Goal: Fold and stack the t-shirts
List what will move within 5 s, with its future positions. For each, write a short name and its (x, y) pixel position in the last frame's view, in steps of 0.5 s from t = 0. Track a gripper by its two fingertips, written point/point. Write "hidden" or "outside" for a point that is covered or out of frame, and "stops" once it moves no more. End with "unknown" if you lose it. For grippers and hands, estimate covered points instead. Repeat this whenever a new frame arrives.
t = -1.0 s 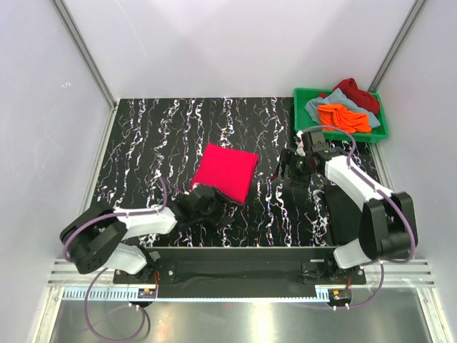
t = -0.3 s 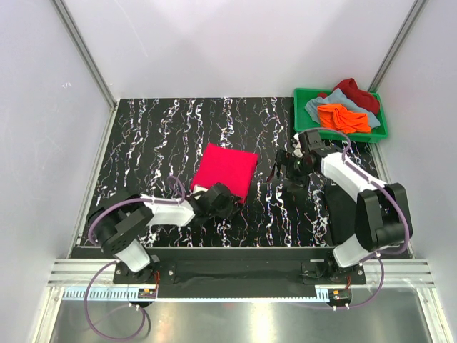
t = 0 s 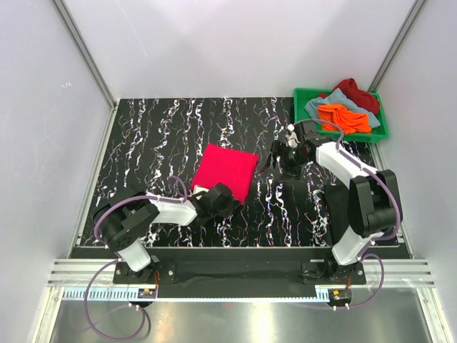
folded crimson t-shirt: (225, 172) (225, 169) (225, 167) (226, 167) (227, 168) (231, 171) (270, 179) (308, 186) (330, 180) (347, 176) (352, 177)
robot's left gripper: (239, 202)/(240, 201) (235, 192)/(235, 192) (235, 190)/(235, 190) (234, 186)/(234, 186) (231, 189)/(231, 189) (229, 199)/(231, 194) (235, 216)/(241, 212) (234, 228)/(239, 228) (230, 230)/(234, 230) stops
robot's right gripper: (262, 173)/(278, 180) (252, 171)/(265, 180) (247, 169)/(258, 181) (244, 168)/(253, 180) (245, 166)/(250, 174) (250, 171)/(250, 171) (285, 169)/(285, 169) (337, 179)/(337, 179) (352, 165)/(352, 165) (363, 155)/(363, 155) (367, 154)/(367, 154)

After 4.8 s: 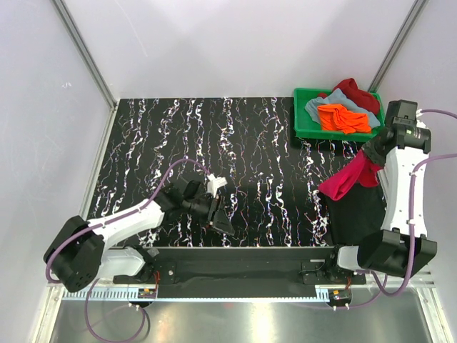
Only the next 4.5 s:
folded crimson t-shirt: (351, 175) (352, 182) (352, 189) (353, 195) (353, 200) (356, 206) (359, 209) (361, 210) stops
robot's left gripper: (231, 232)/(235, 232) (233, 230)/(237, 230) (234, 231)/(237, 231) (233, 236)/(236, 235) (232, 239)/(234, 238) (230, 241)/(232, 241) (227, 242)/(229, 241) (222, 229)/(228, 229) (207, 222)/(215, 225) unknown
robot's right gripper: (367, 158)/(367, 158) (371, 149)/(371, 149) (375, 171)/(375, 171) (378, 187)/(378, 187) (383, 201)/(383, 201) (384, 219)/(384, 219) (384, 213)/(395, 237) (310, 165)/(329, 181) (258, 197)/(268, 211) unknown

